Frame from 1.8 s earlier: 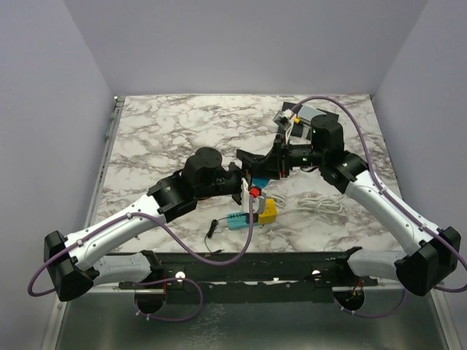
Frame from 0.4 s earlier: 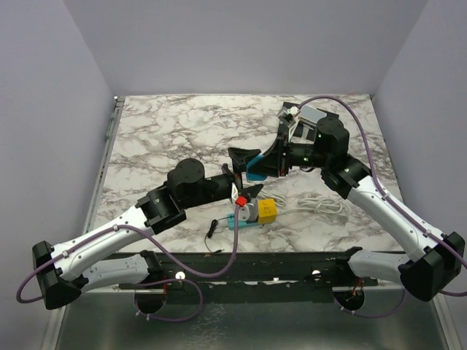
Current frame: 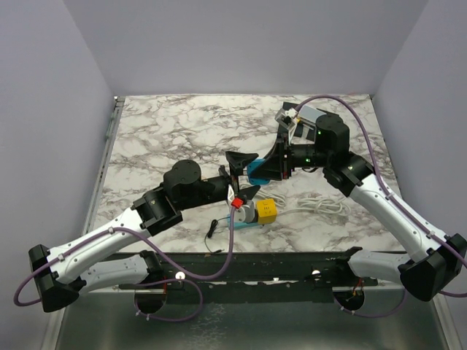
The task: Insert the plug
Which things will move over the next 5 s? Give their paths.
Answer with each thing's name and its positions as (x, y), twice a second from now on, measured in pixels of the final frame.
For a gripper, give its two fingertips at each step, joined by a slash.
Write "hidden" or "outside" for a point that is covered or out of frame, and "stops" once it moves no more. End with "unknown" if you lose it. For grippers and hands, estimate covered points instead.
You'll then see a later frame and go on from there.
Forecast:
blue plug adapter: (258, 172) (258, 171) (260, 168) (261, 168) (260, 168) (264, 166) (280, 158) (285, 157) (289, 156) stops
robot's left gripper: (259, 157)/(261, 186) (260, 163)/(260, 183) (261, 160)/(262, 179) (261, 160)/(263, 179) (262, 160)/(263, 179) (260, 155)/(264, 187) (244, 183)/(252, 212) (250, 199)/(255, 226) (260, 197)/(266, 223) (262, 202)/(265, 226) (268, 207)/(263, 225)
robot's right gripper: (251, 173)/(251, 171) (251, 173)/(251, 170) (250, 169)/(251, 165) (249, 168)/(250, 166) (250, 173)/(251, 171) (253, 171)/(253, 168) (272, 163)/(273, 160) (277, 161)/(278, 158) (282, 160)/(284, 158) stops

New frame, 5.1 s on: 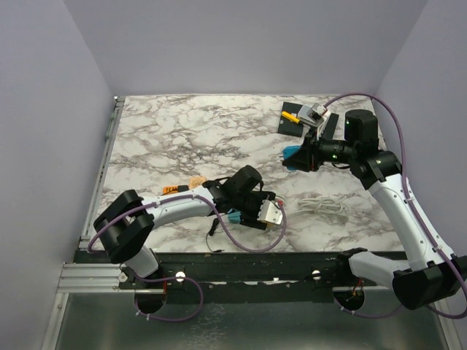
blue plug adapter: (292, 157) (291, 161) (288, 166) (266, 182) (257, 195) (256, 202) stops
teal power strip with yellow cube: (250, 217) (243, 209) (242, 210) stops
coiled white power cord: (320, 206) (313, 215) (311, 217) stops
robot's left gripper: (268, 207)/(263, 225) (261, 204)/(250, 218) (252, 205)/(235, 225) (237, 177)/(234, 206) (233, 200)/(228, 225) (211, 189)/(215, 216) (200, 192)/(210, 218) stops
robot's right gripper: (284, 161)/(286, 158) (283, 164)/(285, 161) (282, 168)/(284, 166) (260, 187)/(262, 184) (254, 201)/(256, 197) (256, 209)/(258, 206) (254, 211)/(256, 207) stops

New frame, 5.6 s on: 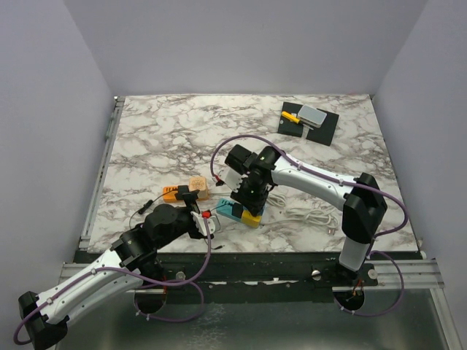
robot's left gripper: (200, 191)/(210, 217) (200, 191)/(210, 217) (200, 189)/(210, 215) (200, 189)/(210, 215) (200, 189)/(210, 215) (200, 189)/(210, 215) (200, 189)/(210, 215) (200, 187)/(211, 213) (200, 183)/(211, 210) (193, 166)/(211, 189) (147, 136)/(173, 143)
robot's right gripper: (254, 215)/(255, 211) (246, 212)/(249, 205) (249, 213)/(252, 205) (252, 214)/(254, 210) (253, 212)/(254, 208) (252, 212)/(254, 208) (250, 212)/(252, 208) (253, 215)/(257, 207) (247, 215)/(258, 192) (260, 173)/(282, 154) (318, 161)/(344, 165)

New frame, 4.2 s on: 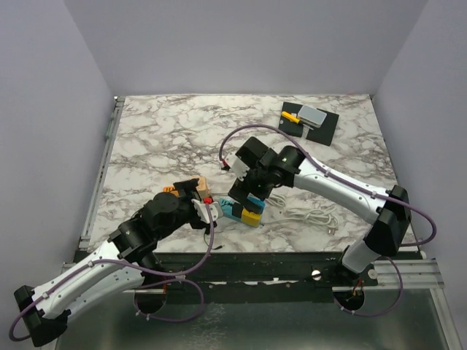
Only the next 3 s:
robot's left gripper: (199, 180)/(211, 207) (182, 149)/(204, 168) (147, 155)/(172, 160) (150, 163)/(175, 165) (150, 162)/(173, 162) stops
robot's right gripper: (248, 209)/(260, 186) (284, 156)/(310, 147) (330, 159)/(355, 167) (333, 162)/(358, 171) (332, 157)/(356, 164) stops

